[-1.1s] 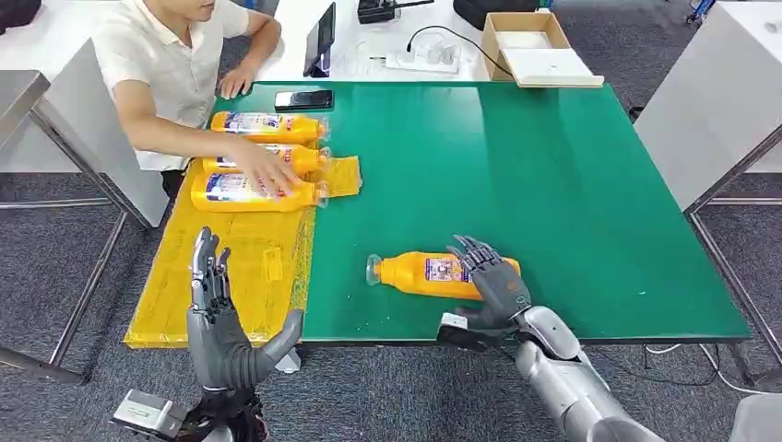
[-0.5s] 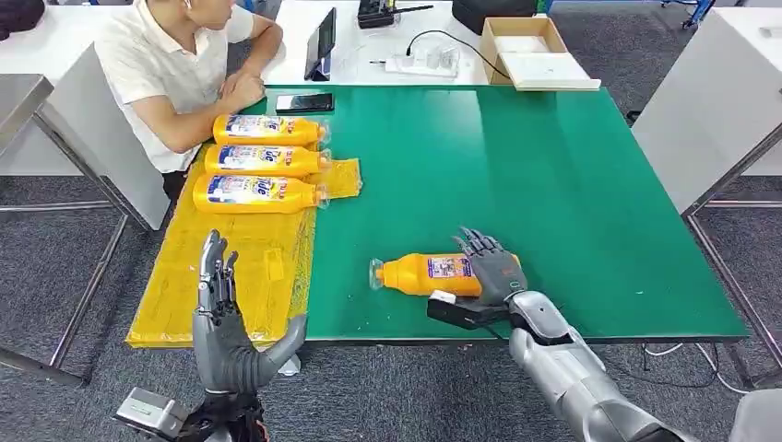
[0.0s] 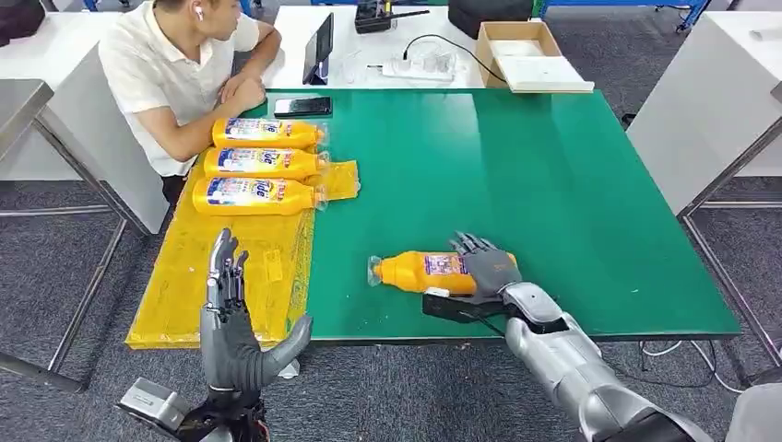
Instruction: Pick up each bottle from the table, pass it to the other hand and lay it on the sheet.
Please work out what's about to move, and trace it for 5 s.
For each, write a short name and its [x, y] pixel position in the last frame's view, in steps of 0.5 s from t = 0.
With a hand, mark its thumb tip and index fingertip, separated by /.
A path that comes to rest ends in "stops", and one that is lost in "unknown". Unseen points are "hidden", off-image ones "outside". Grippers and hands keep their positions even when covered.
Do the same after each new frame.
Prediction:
orange detergent bottle: [446, 274] [446, 274] [417, 274] [402, 251] [352, 287] [313, 317] [307, 317] [281, 307] [253, 295] [242, 275] [224, 260]
left robot hand: [307, 317]/[226, 228] [312, 315]/[233, 225] [297, 297]/[222, 232] [324, 319]/[272, 251] [342, 332]/[294, 252] [349, 335]/[301, 256] [343, 331]/[301, 275] [317, 310]/[271, 274] [286, 302]/[238, 264] [259, 292]/[250, 243] [240, 274]/[241, 230]
right robot hand: [450, 297]/[451, 241] [454, 295]/[450, 249] [435, 309]/[427, 255] [413, 290]/[415, 229] [375, 325]/[366, 259] [346, 358]/[326, 285] [337, 364]/[315, 282] [341, 390]/[322, 295] [373, 398]/[354, 296] [394, 373]/[371, 274] [391, 362]/[368, 268]
bystander's hand: outside outside outside outside outside outside outside outside outside [684, 215]/[649, 223] [719, 188]/[684, 197]

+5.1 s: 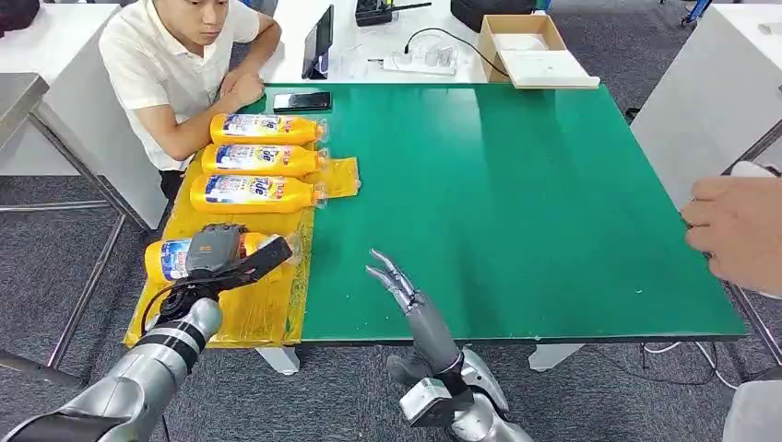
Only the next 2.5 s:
left robot hand: [237, 271]/[238, 227] [259, 276]/[256, 221] [281, 280]/[273, 215] [286, 292]/[257, 222] [279, 309]/[220, 238] [272, 326]/[182, 254]
right robot hand: [390, 360]/[367, 267] [395, 357]/[374, 269] [401, 354]/[382, 271] [414, 355]/[406, 267] [432, 359]/[441, 260] [450, 363]/[475, 252]
seated person's left-side hand: [246, 74]/[263, 84] [246, 74]/[263, 84] [247, 74]/[264, 84] [254, 67]/[273, 75] [266, 54]/[287, 60] [277, 42]/[302, 45]

